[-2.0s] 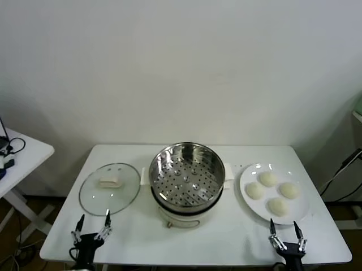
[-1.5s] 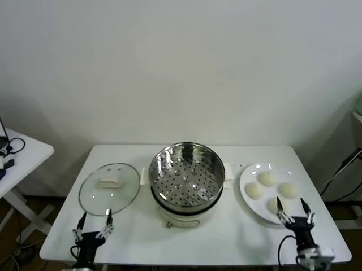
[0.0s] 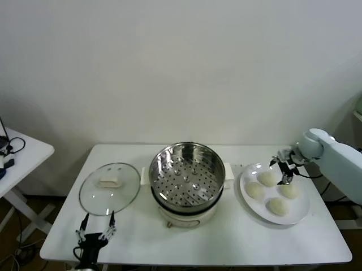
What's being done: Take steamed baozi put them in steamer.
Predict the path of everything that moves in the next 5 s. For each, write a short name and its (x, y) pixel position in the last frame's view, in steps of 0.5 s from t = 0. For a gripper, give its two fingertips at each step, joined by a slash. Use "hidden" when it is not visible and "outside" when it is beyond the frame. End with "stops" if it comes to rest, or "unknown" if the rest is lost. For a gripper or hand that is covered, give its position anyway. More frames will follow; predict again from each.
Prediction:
white steamed baozi: (268, 179) (268, 179) (268, 179) (262, 154) (214, 124) (202, 140) (190, 157) (186, 163) stops
robot's left gripper: (88, 213)/(113, 211) (88, 214)/(112, 212) (88, 214)/(112, 211) (84, 214)/(109, 211) (86, 213)/(111, 210) (88, 216)/(112, 213) (87, 216)/(111, 213) (88, 216)/(112, 213) (89, 217)/(113, 214) (87, 218)/(111, 215) (85, 220)/(109, 217)
robot's right gripper: (270, 168)/(278, 186) (267, 169)/(275, 186) (267, 172)/(271, 183) (255, 139)/(262, 150) (200, 123)/(214, 132) (184, 150)/(199, 153) (179, 160)/(193, 162) (178, 156)/(198, 160) (231, 139)/(251, 152) (253, 165)/(261, 185) (253, 179)/(257, 198)

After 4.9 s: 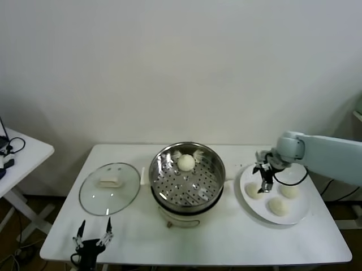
white steamed baozi: (255, 190) (252, 178) (250, 165) (247, 153) (208, 161) (176, 169) (171, 177) stops
robot's left gripper: (85, 220)/(110, 217) (85, 220)/(110, 217) (84, 220)/(109, 217) (86, 218)/(110, 215) (88, 219)/(112, 216) (90, 219)/(114, 216) (91, 219)/(115, 217) (92, 217)/(116, 215) (90, 219)/(114, 216) (88, 222)/(112, 219) (90, 223)/(114, 220)
robot's right gripper: (254, 177)/(258, 196) (255, 181)/(258, 199) (258, 181)/(261, 194) (242, 145)/(246, 159) (191, 147)/(195, 162) (174, 164)/(179, 179) (169, 166)/(174, 185) (198, 158)/(206, 178) (259, 170)/(269, 189) (273, 190)/(282, 210) (275, 199)/(283, 216)

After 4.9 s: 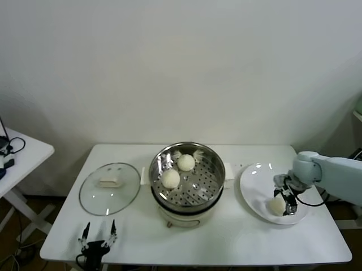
white steamed baozi: (278, 206) (261, 186) (243, 165) (216, 173) (189, 195) (187, 196) stops
robot's right gripper: (275, 198)/(284, 217) (274, 197)/(282, 212) (248, 157)/(260, 171) (198, 171)/(216, 181) (180, 191)/(198, 196) (178, 194)/(196, 198) (182, 190)/(206, 195) (220, 161)/(242, 173) (269, 162)/(281, 180) (290, 179)/(300, 198) (294, 182)/(302, 201)

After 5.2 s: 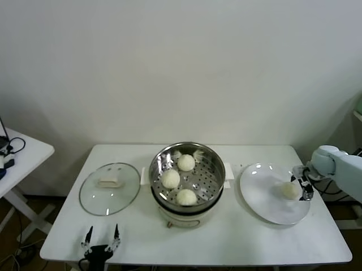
white steamed baozi: (289, 190) (289, 190) (282, 178) (239, 152) (212, 168) (209, 171) (205, 174) stops
robot's left gripper: (92, 226)/(116, 224) (93, 226)/(117, 224) (93, 225)/(117, 223) (93, 224)/(117, 222) (93, 225)/(118, 223) (92, 225)/(117, 223) (91, 224)/(115, 221) (91, 221)/(116, 219) (89, 216)/(114, 214) (88, 213)/(113, 212) (89, 210)/(114, 209)
robot's right gripper: (293, 182)/(301, 201) (288, 183)/(295, 200) (281, 176)/(286, 189) (237, 144)/(243, 159) (210, 165)/(217, 179) (203, 168)/(210, 182) (202, 161)/(210, 182) (212, 133)/(211, 156) (247, 133)/(234, 151) (248, 138)/(229, 151) (287, 180)/(263, 184)

